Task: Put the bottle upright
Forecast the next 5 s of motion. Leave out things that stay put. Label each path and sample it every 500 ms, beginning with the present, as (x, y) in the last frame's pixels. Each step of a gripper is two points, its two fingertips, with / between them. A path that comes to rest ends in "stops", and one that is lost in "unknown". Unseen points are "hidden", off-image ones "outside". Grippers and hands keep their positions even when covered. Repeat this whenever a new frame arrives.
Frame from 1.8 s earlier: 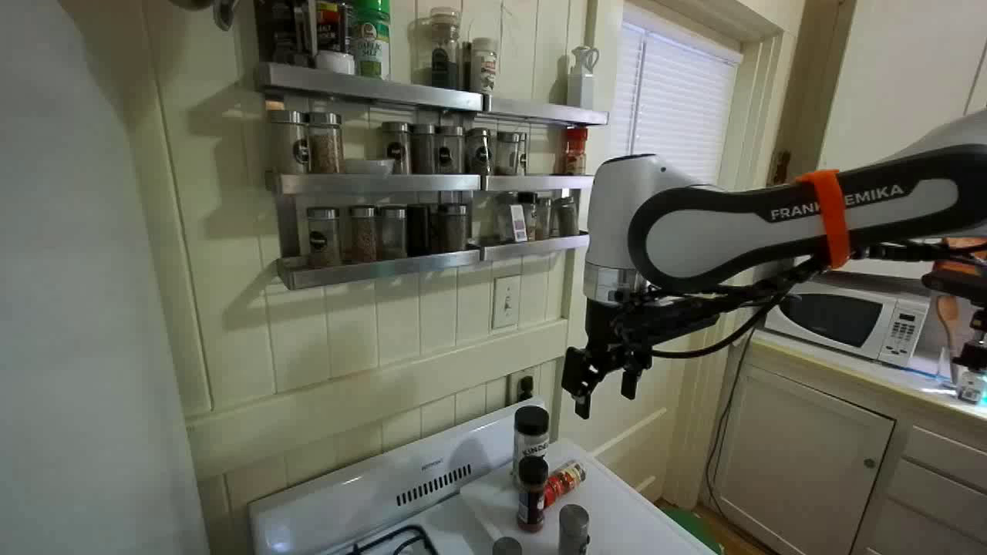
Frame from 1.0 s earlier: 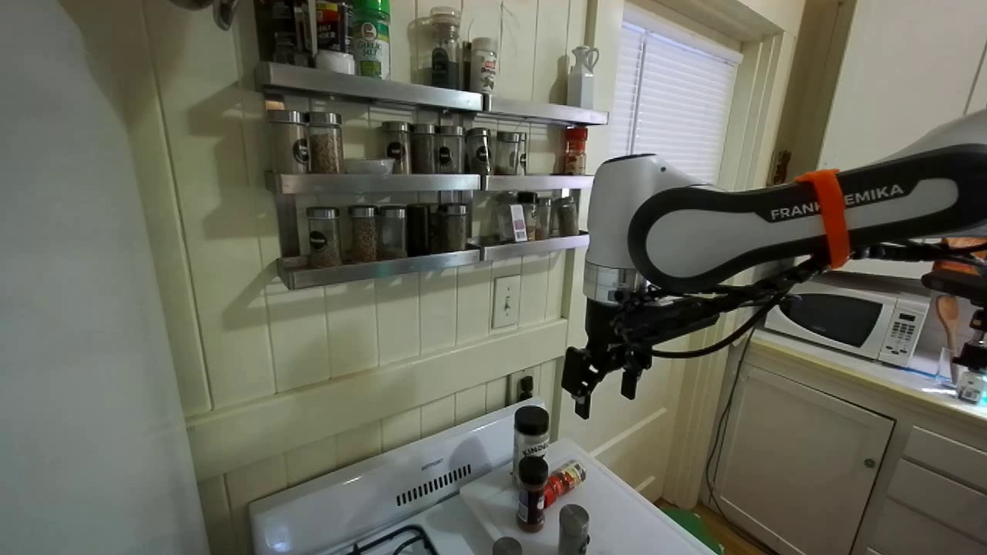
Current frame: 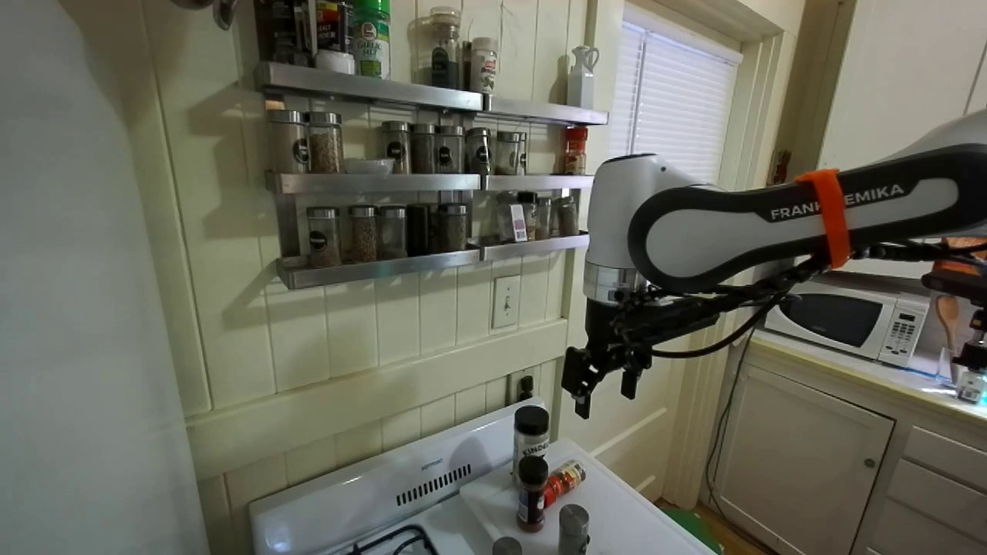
gripper: (626, 395)/(585, 413) (625, 385)/(595, 407) (603, 371)/(594, 396) (584, 372)/(584, 400) (584, 396)/(598, 427) (583, 420)/(605, 455) (580, 428)/(601, 464) (579, 444)/(603, 480) (570, 448)/(593, 485) (569, 460)/(594, 497) (571, 464)/(595, 500)

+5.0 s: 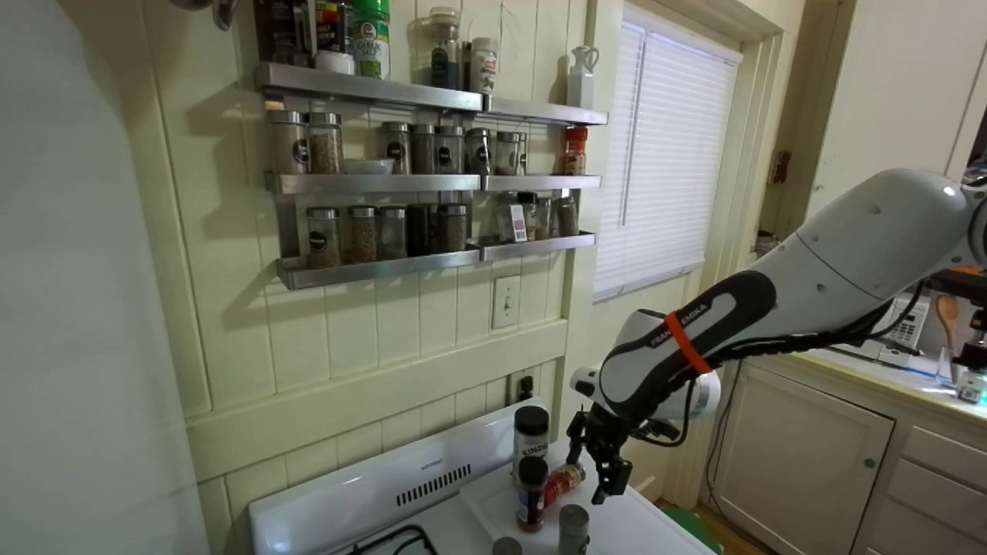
gripper: (571, 464)/(595, 500) (572, 470)/(598, 506) (591, 497)/(622, 531) (583, 460)/(612, 496) (576, 459)/(607, 496) (569, 467)/(601, 504) (559, 460)/(589, 498) (550, 460)/(579, 499) (552, 470)/(583, 508) (561, 484)/(594, 520) (576, 485)/(608, 522)

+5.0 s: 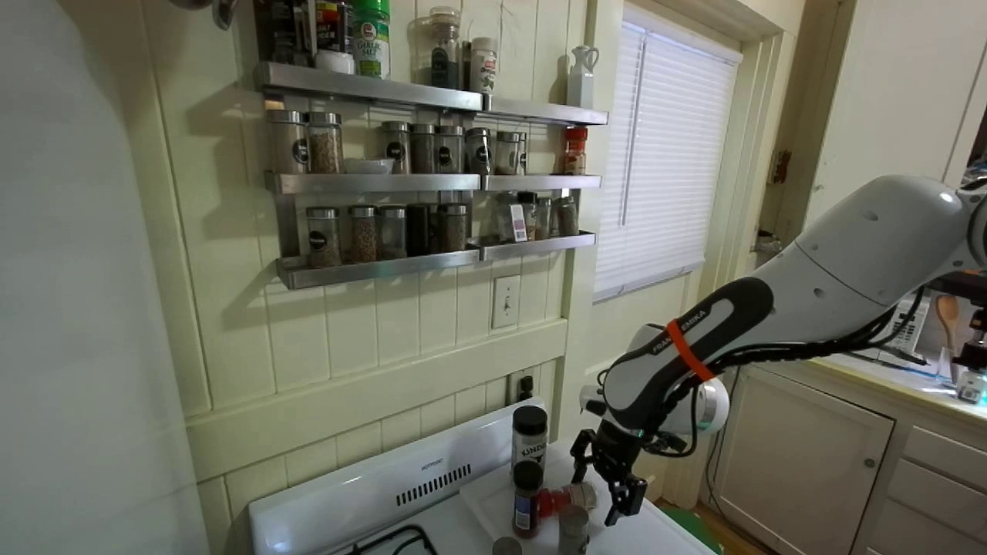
gripper: (576, 485)/(608, 522) (565, 467)/(582, 507) (559, 469)/(573, 510) (551, 470)/(564, 512) (544, 474)/(558, 516) (549, 476)/(562, 518) (550, 484)/(558, 511) (546, 476)/(554, 505) (542, 477)/(549, 504) (537, 483)/(546, 511) (537, 489)/(544, 511)

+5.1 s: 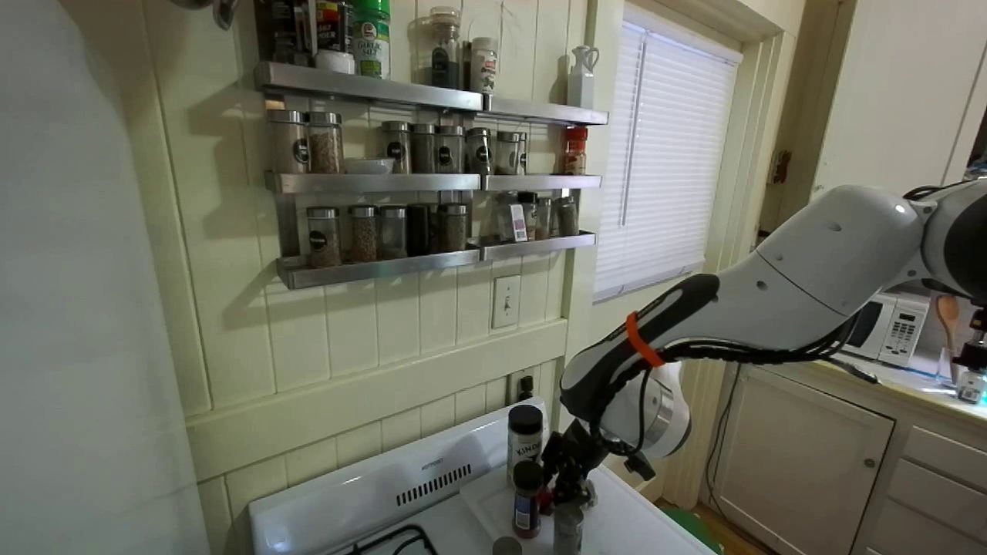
red-capped spice bottle: (566, 496) (579, 483) (596, 459) (611, 434) (624, 411) (638, 387) (633, 371) (627, 355) (621, 348) (611, 368) (601, 370)
gripper: (537, 489)/(544, 511) (552, 474)/(558, 496) (569, 444)/(570, 464) (596, 411)/(587, 425) (624, 364)/(610, 374) (627, 361)/(612, 370) (620, 356)/(606, 365) (620, 338)/(607, 345) (613, 322)/(601, 331) (600, 346)/(590, 357) (593, 346)/(584, 357)

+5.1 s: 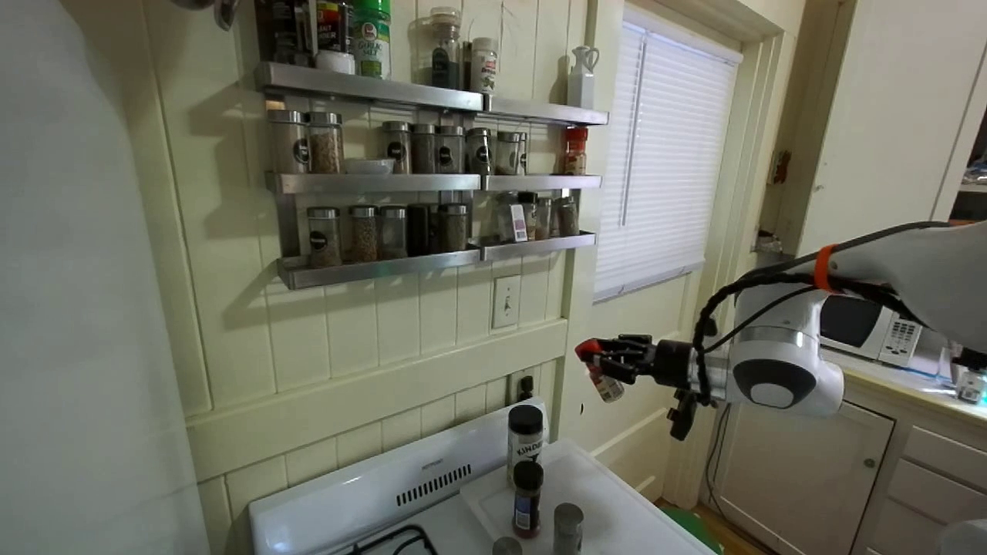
red-capped spice bottle: (600, 370) (588, 396) (588, 399) (594, 405) (605, 401) (609, 412) (621, 419) (626, 420) (623, 424) (622, 434) (617, 439)
gripper: (589, 347)/(581, 358) (579, 373)/(575, 384) (579, 374)/(576, 385) (584, 390)/(585, 403) (597, 376)/(603, 390) (599, 386)/(605, 400) (615, 389)/(624, 402) (618, 396)/(630, 410) (612, 401)/(624, 415) (612, 402)/(624, 416) (609, 422)/(622, 435)

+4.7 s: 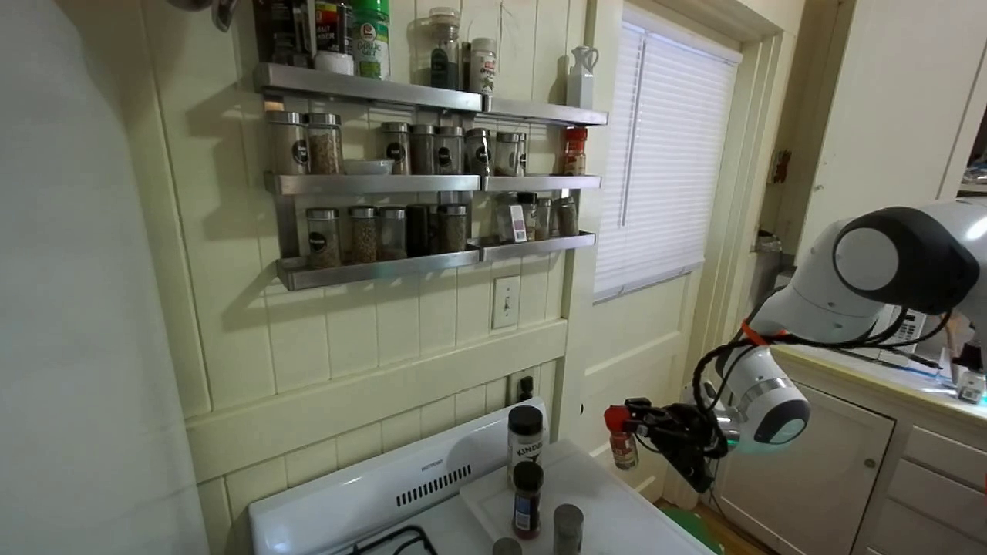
red-capped spice bottle: (622, 438) (613, 441) (605, 444) (597, 451) stops
gripper: (610, 413)/(623, 427) (607, 419)/(620, 432) (596, 422)/(609, 435) (586, 432)/(599, 445) (585, 432)/(599, 444) (584, 429)/(610, 452) (587, 432)/(615, 456) (594, 438)/(624, 462) (600, 432)/(629, 456) (609, 449)/(630, 469) (613, 461)/(619, 467)

